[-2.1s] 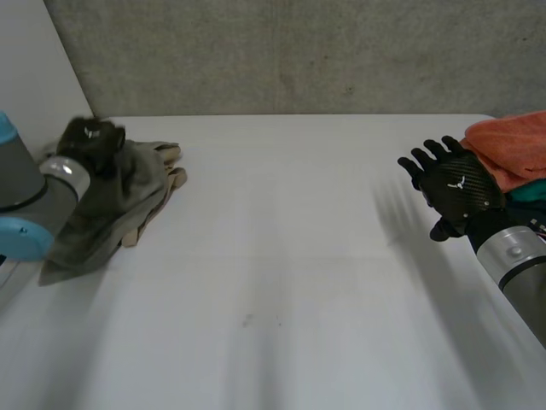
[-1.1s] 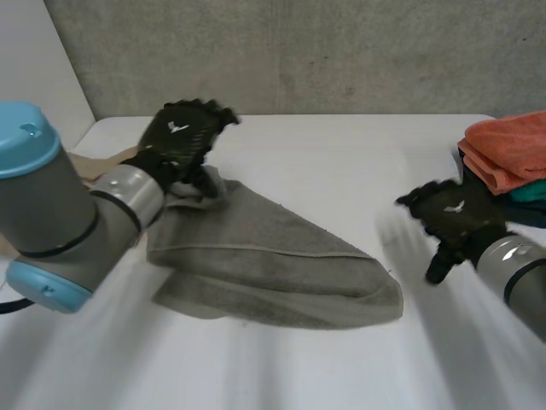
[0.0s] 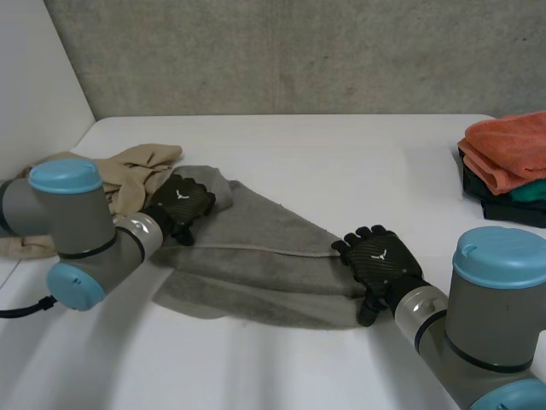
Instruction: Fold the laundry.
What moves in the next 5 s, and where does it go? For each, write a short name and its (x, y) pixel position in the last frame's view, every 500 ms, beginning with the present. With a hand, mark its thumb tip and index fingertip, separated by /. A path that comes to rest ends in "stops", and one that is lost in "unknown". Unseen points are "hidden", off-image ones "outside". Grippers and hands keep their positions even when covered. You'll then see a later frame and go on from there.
grey towel: (260, 261) (260, 261) (249, 237) (294, 223) (296, 120) (304, 123) (324, 197) (355, 224) (387, 272) (371, 277) (382, 276)
left robot hand: (189, 243)/(211, 209) (195, 231)/(213, 209) (175, 111)/(184, 87) (166, 149)/(176, 127) outside (165, 110)/(176, 84) (169, 189)/(183, 154) (149, 181)/(168, 144) (158, 216)/(180, 175) (195, 278)/(215, 239) (207, 299)/(227, 271)
right robot hand: (363, 323)/(333, 246) (375, 307)/(350, 229) (339, 290)/(343, 232) (411, 208)/(394, 171) outside (431, 147)/(421, 116) (449, 236)/(445, 203) (497, 207)/(483, 178) (518, 185)/(491, 154) (492, 211)/(470, 186) (484, 227)/(464, 202)

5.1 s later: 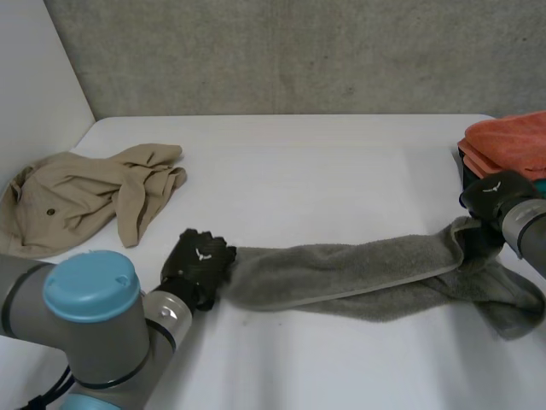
grey towel: (384, 276) (341, 210) (327, 198) (319, 201) (311, 203) (319, 197) (329, 175) (340, 108) (300, 121) (309, 165) (318, 208)
left robot hand: (210, 303)/(229, 278) (131, 179)/(144, 153) (134, 178)/(146, 153) (157, 209)/(170, 183) (181, 239)/(194, 214) (127, 175)/(141, 149) (98, 113)/(111, 87) (157, 85)/(166, 62) (163, 152)/(175, 130) (169, 197)/(181, 173) (175, 242)/(188, 215)
right robot hand: (482, 231)/(463, 205) outside outside outside (429, 237)/(415, 212) outside outside (487, 57)/(481, 35) (439, 141)/(427, 113) (449, 187)/(435, 160) (459, 232)/(444, 206)

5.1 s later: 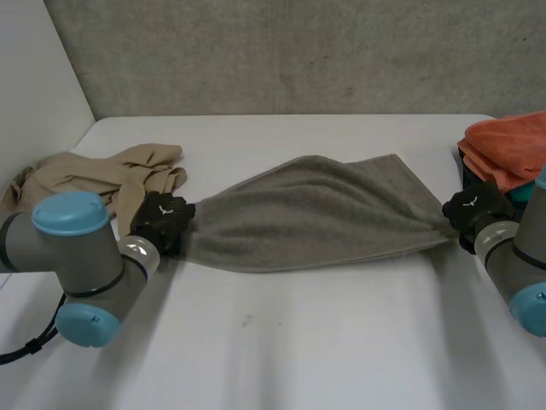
grey towel: (320, 217) (338, 227) (349, 202) (312, 83) (315, 208) (318, 204) (321, 201) (328, 204) (340, 190) (325, 64) (296, 171)
left robot hand: (177, 251)/(189, 224) (169, 211)/(180, 185) (167, 163)/(177, 137) (172, 121)/(179, 94) (175, 242)/(186, 211) (170, 228)/(181, 198) (164, 214)/(177, 185) (152, 200)/(165, 173) (122, 185)/(134, 165) outside (129, 212)/(143, 189)
right robot hand: (461, 241)/(445, 215) (477, 196)/(462, 168) (481, 144)/(467, 114) (447, 124)/(436, 94) (439, 237)/(423, 212) (447, 237)/(432, 213) (456, 237)/(440, 213) (478, 220)/(461, 196) (542, 152)/(519, 124) outside (461, 191)/(442, 166)

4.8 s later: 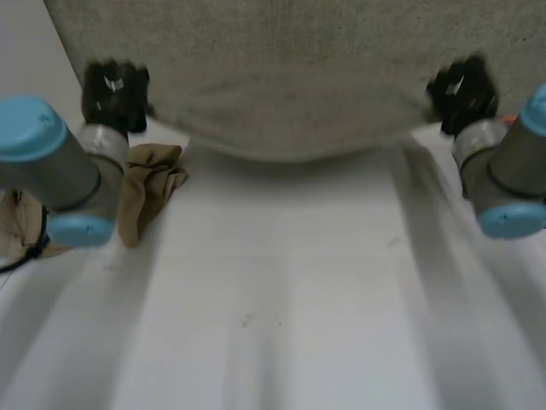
grey towel: (290, 115) (305, 255) (320, 241) (321, 234) (330, 230) (367, 237) (354, 243) (334, 249) (341, 248) (316, 251) (313, 252)
left robot hand: (139, 128)/(147, 107) (113, 337)/(136, 312) (155, 229)/(168, 201) (169, 227)/(185, 173) (184, 232)/(204, 155) (208, 229)/(230, 143) (208, 156)/(220, 46) (214, 181)/(229, 81) (244, 202)/(264, 105) (292, 209)/(311, 121) (286, 279)/(296, 204)
right robot hand: (444, 126)/(429, 98) (486, 289)/(462, 266) (469, 208)/(453, 184) (478, 229)/(456, 188) (485, 253)/(457, 201) outside (341, 224)/(314, 181) (388, 265)/(351, 192) (421, 231)/(402, 192) (386, 225)/(372, 152) (357, 274)/(333, 208)

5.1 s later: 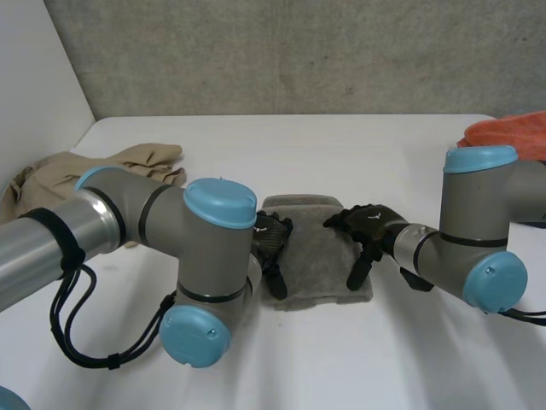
grey towel: (314, 252) (311, 252) (307, 251) (317, 188) (516, 43) (536, 128) (529, 132) stops
khaki trousers: (92, 198) (92, 198) (92, 198) (92, 198) (92, 198) (92, 198) (92, 198) (93, 198) (94, 198) (269, 196) (354, 273)
left robot hand: (282, 296)/(290, 225) (295, 268)/(329, 184) (307, 239)/(369, 144) (311, 222)/(372, 121) (324, 185)/(390, 68) (338, 213)/(408, 101) (353, 213)/(431, 91) (231, 205)/(276, 131) (109, 198)/(120, 171) (239, 164)/(258, 138) (266, 219)/(288, 155)
right robot hand: (352, 287)/(324, 225) (343, 295)/(315, 232) (334, 303)/(305, 239) (341, 198)/(326, 155) (482, 92)/(473, 64) outside outside outside (406, 289)/(364, 214) (421, 277)/(384, 200) (458, 249)/(425, 180)

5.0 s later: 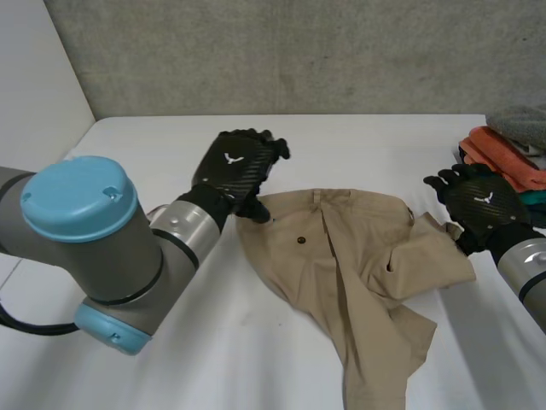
khaki trousers: (354, 273) (351, 274) (346, 275) (328, 266) (286, 242) (243, 219) (226, 209) (226, 209) (260, 141) (310, 135) (299, 96)
left robot hand: (266, 219)/(288, 155) (229, 208)/(247, 162) (225, 175)/(239, 123) (262, 198)/(282, 128) (298, 227)/(331, 153) (334, 257)/(379, 179) (291, 253)/(327, 191) (193, 229)/(209, 194) (158, 123)/(167, 95) (175, 74)/(184, 48) (171, 81)/(180, 55)
right robot hand: (458, 249)/(425, 180) (460, 244)/(436, 162) (463, 239)/(443, 155) (470, 235)/(451, 152) (479, 230)/(463, 147) (489, 225)/(475, 142) (438, 212)/(424, 149) (347, 193)/(332, 164) (400, 82)/(382, 54) (421, 69)/(406, 36) (415, 68)/(402, 35)

